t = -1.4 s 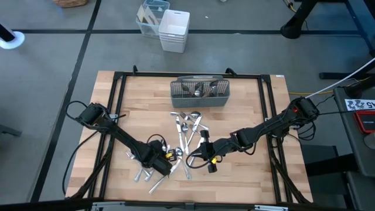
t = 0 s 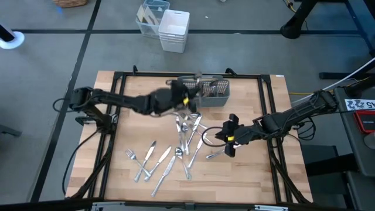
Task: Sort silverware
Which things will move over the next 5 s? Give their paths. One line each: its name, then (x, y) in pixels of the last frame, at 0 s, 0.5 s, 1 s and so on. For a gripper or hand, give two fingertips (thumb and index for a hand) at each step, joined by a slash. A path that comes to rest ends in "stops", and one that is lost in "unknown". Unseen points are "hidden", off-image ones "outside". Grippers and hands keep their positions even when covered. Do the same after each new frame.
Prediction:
silver spoon: (198, 85) (200, 87) (203, 89) (203, 90) (202, 92) stops
robot's left gripper: (200, 87)/(200, 87) (205, 72)/(205, 72) (209, 82)/(209, 82) (210, 91)/(210, 92) (209, 91)/(210, 92) (208, 87)/(210, 91) (199, 92)/(201, 96) (177, 120)/(177, 124) (170, 134)/(170, 139) (172, 135)/(173, 139) (184, 141)/(184, 144)
robot's right gripper: (215, 137)/(216, 136) (215, 134)/(215, 132) (215, 133)/(215, 131) (215, 133)/(215, 131) (215, 133)/(215, 131) (215, 133)/(215, 131) (218, 144)/(218, 142) (223, 148)/(223, 145) (223, 152)/(222, 146) (225, 154)/(223, 149) (225, 155)/(223, 151)

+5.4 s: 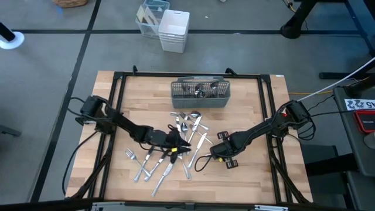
silver table knife: hidden hidden (223, 151) (225, 139) (230, 120) (235, 100) (238, 88) (240, 81) (237, 80) (231, 85) (228, 87)
robot's left gripper: (191, 146)/(191, 150) (193, 146)/(193, 150) (193, 146)/(193, 150) (193, 146)/(193, 150) (192, 144)/(192, 148) (187, 136)/(187, 141) (186, 130)/(187, 135) stops
robot's right gripper: (224, 154)/(224, 153) (224, 155)/(223, 153) (222, 156)/(221, 154) (229, 147)/(228, 145) (231, 123)/(231, 121) (233, 103)/(232, 101) (235, 90)/(234, 88) (238, 82)/(237, 81) (235, 84)/(234, 83) (233, 88)/(231, 86) (233, 86)/(230, 84)

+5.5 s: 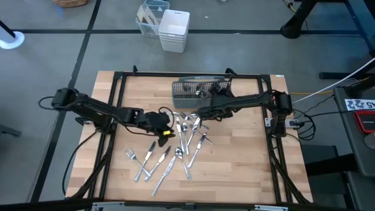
silver fork: (138, 163) (138, 163) (138, 163) (138, 163) (138, 163) (138, 163) (137, 164) (139, 163) (155, 150) (170, 118) (177, 96)
robot's left gripper: (174, 132)/(175, 136) (156, 150)/(158, 153) (138, 166)/(142, 166) (133, 163)/(137, 162) (134, 159)/(139, 158) (136, 164)/(140, 163) (135, 163)/(139, 162) (138, 162)/(139, 162) (156, 151)/(156, 151) (178, 116)/(178, 116) (174, 83)/(174, 83)
robot's right gripper: (230, 91)/(227, 88) (228, 105)/(226, 102) (223, 130)/(221, 126) (215, 135)/(214, 132) (212, 136)/(211, 133) (212, 137)/(211, 133) (211, 137)/(210, 133) (218, 134)/(217, 131) (226, 126)/(226, 122) (229, 115)/(230, 111) (224, 125)/(225, 122)

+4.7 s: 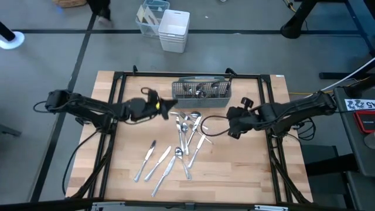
silver fork: (175, 102) (178, 92) (181, 89) (184, 91) stops
robot's left gripper: (178, 100)/(178, 100) (176, 81)/(176, 81) (187, 89)/(188, 90) (190, 97)/(190, 98) (189, 97)/(190, 99) (189, 97)/(191, 101) (188, 98)/(191, 102) (183, 114)/(185, 118) (180, 130)/(183, 131) (186, 142)/(189, 143) (182, 137)/(186, 137)
robot's right gripper: (229, 118)/(231, 114) (217, 125)/(218, 122) (213, 125)/(215, 122) (213, 126)/(215, 122) (213, 126)/(215, 122) (213, 126)/(215, 122) (211, 126)/(213, 123) (210, 126)/(212, 123) (210, 127)/(212, 124) (211, 129)/(213, 126) (211, 131)/(213, 128)

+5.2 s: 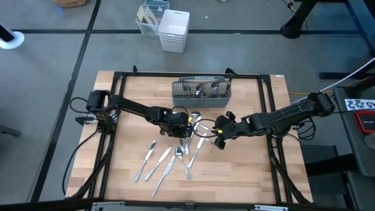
silver spoon: (186, 138) (187, 137) (187, 137) (194, 132) (202, 125) (210, 118) (213, 90) (215, 85) (215, 88) stops
hand of person in printed shirt on the left: outside outside outside outside outside outside outside (52, 162)/(53, 168) (77, 108)/(75, 115) (114, 67)/(110, 74) (166, 50)/(162, 56)
robot's left gripper: (181, 137)/(186, 138) (182, 136)/(187, 136) (184, 137)/(188, 137) (186, 134)/(187, 134) (194, 137)/(194, 137) (212, 122)/(212, 122) (214, 87)/(214, 87) (217, 83)/(217, 83) (217, 85)/(217, 86) stops
robot's right gripper: (211, 131)/(213, 128) (211, 131)/(213, 128) (211, 131)/(213, 128) (213, 134)/(214, 131) (216, 133)/(217, 130) (222, 124)/(223, 121) (222, 119)/(224, 116) (223, 116)/(224, 113) (223, 116)/(224, 113) (223, 116)/(224, 113) (226, 105)/(229, 103)

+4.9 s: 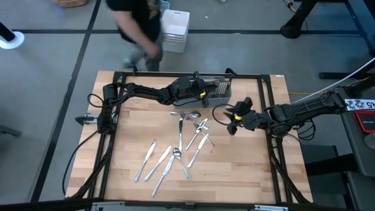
hand of person in printed shirt on the left: (158, 51)/(154, 57) (190, 43)/(186, 49) (195, 34)/(192, 39) (217, 46)/(213, 51) (226, 48)/(222, 52) (219, 42)/(216, 47) (219, 50)/(216, 56) (217, 55)/(213, 60) outside outside outside
hand of person in printed shirt on the right: outside outside (250, 19)/(252, 24) (264, 30)/(265, 35) (276, 41)/(277, 46) (279, 45)/(280, 50) (270, 37)/(271, 40) outside outside outside outside
robot's left gripper: (217, 86)/(217, 87) (217, 88)/(217, 88) (215, 90)/(216, 92) (215, 90)/(216, 94) (215, 90)/(216, 95) (215, 88)/(217, 93) (207, 95)/(209, 100) (193, 119)/(193, 124) (175, 130)/(176, 134) (171, 138)/(172, 143) (172, 140)/(172, 145)
robot's right gripper: (223, 113)/(225, 110) (227, 88)/(230, 86) (216, 86)/(219, 83) (215, 88)/(217, 86) (217, 90)/(219, 88) (217, 90)/(220, 87) (219, 100)/(220, 97) (215, 126)/(215, 123) (205, 143)/(204, 140) (198, 152)/(197, 149) (195, 153)/(193, 149)

